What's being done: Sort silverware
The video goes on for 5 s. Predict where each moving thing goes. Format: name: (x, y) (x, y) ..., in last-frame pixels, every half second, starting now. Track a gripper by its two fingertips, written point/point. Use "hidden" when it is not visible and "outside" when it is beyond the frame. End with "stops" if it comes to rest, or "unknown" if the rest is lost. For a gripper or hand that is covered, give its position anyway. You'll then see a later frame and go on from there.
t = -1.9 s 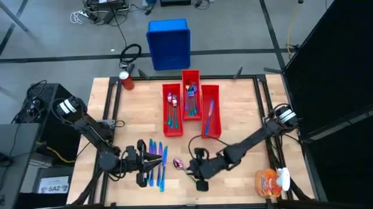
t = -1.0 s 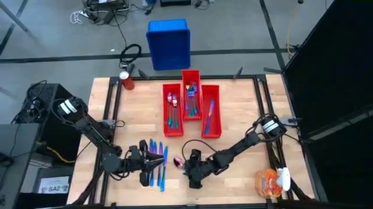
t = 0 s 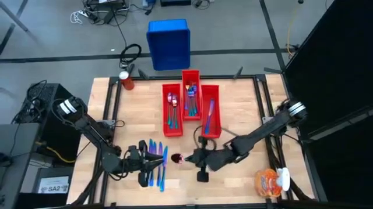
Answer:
iridescent spoon: (190, 161) (189, 136) (184, 110) (170, 105) (170, 107) stops
left gripper: (163, 156)/(163, 161) (164, 158)/(164, 162) (165, 156)/(165, 160) (164, 158)/(164, 163) (166, 158)/(167, 163) (169, 159)/(170, 164) (166, 157)/(168, 162) (162, 154)/(165, 159) (157, 154)/(161, 159) (152, 157)/(156, 161) (147, 159)/(151, 164)
right gripper: (184, 158)/(184, 160) (183, 131)/(183, 133) (182, 103)/(182, 105) (172, 105)/(172, 107) (181, 134)/(184, 137) (191, 162)/(197, 167) (196, 160)/(200, 165) (200, 151)/(201, 156) (199, 142)/(199, 149) (200, 148)/(200, 154) (201, 153)/(203, 159)

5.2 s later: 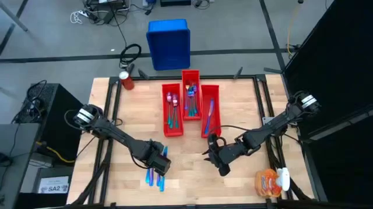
iridescent knife: (149, 161) (149, 161) (157, 165) (164, 168) stops
iridescent knife: (153, 164) (153, 164) (162, 166) (169, 168) stops
iridescent knife: (160, 164) (160, 164) (167, 166) (173, 168) stops
iridescent knife: (164, 168) (164, 168) (171, 171) (176, 173) stops
left gripper: (146, 160)/(150, 164) (145, 161)/(149, 165) (153, 164)/(157, 167) (160, 165)/(164, 169) (160, 165)/(164, 169) (162, 164)/(166, 168) (162, 163)/(167, 167) (163, 164)/(167, 168) (162, 164)/(167, 168) (162, 163)/(167, 167) (165, 164)/(171, 168)

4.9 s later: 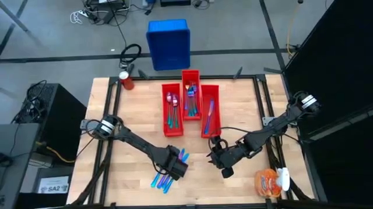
iridescent knife: (168, 168) (168, 168) (168, 168) (168, 168) (169, 168) (169, 168) (170, 167) (171, 166) (171, 164) (176, 161) (207, 148)
left gripper: (164, 164)/(170, 168) (166, 164)/(173, 168) (163, 164)/(171, 170) (161, 165)/(170, 171) (162, 165)/(169, 171) (164, 165)/(169, 170) (165, 164)/(170, 169) (167, 164)/(171, 168) (169, 163)/(172, 166) (175, 160)/(177, 163) (206, 147)/(208, 150)
right gripper: (206, 156)/(207, 162) (206, 156)/(207, 161) (207, 156)/(208, 161) (207, 156)/(209, 161) (207, 156)/(209, 161) (207, 156)/(209, 161) (207, 156)/(208, 161) (207, 156)/(208, 161) (207, 156)/(208, 161) (214, 161)/(216, 166) (229, 171)/(231, 175)

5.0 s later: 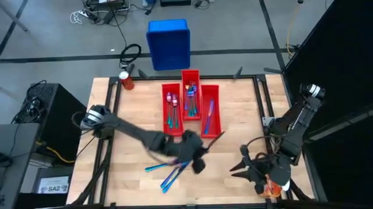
iridescent knife: (207, 148) (209, 127) (210, 115) (209, 136) (209, 157) (209, 161) stops
left gripper: (206, 147)/(208, 150) (207, 128)/(210, 130) (208, 114)/(211, 116) (207, 118)/(210, 122) (207, 123)/(208, 128) (199, 137)/(202, 142) (199, 155)/(203, 160) (203, 160)/(208, 166) (203, 161)/(208, 167) (203, 165)/(209, 170) (206, 163)/(210, 168)

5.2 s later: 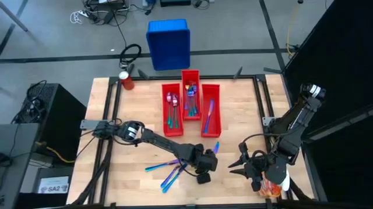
iridescent knife: (210, 162) (210, 162) (210, 162) (207, 164) (206, 164) (205, 165) (201, 165) (194, 164) (188, 164) stops
left gripper: (207, 161)/(212, 165) (207, 162)/(212, 166) (206, 162)/(211, 167) (203, 165)/(208, 169) (202, 167)/(206, 172) (201, 168)/(205, 172) (198, 166)/(201, 170) (190, 168)/(193, 171) (182, 169)/(186, 172) (175, 169)/(180, 173) (169, 169)/(174, 173)

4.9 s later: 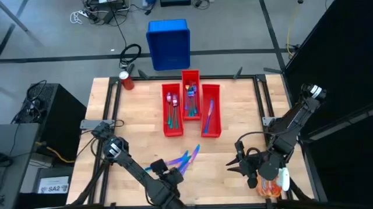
iridescent knife: (166, 164) (166, 164) (166, 164) (166, 164) (167, 164) (171, 168) (176, 175) stops
left gripper: (170, 170)/(175, 174) (165, 163)/(169, 168) (164, 161)/(168, 166) (166, 162)/(170, 167) (167, 162)/(170, 166) (170, 166)/(172, 170) (172, 173)/(175, 177) (174, 170)/(178, 175) stops

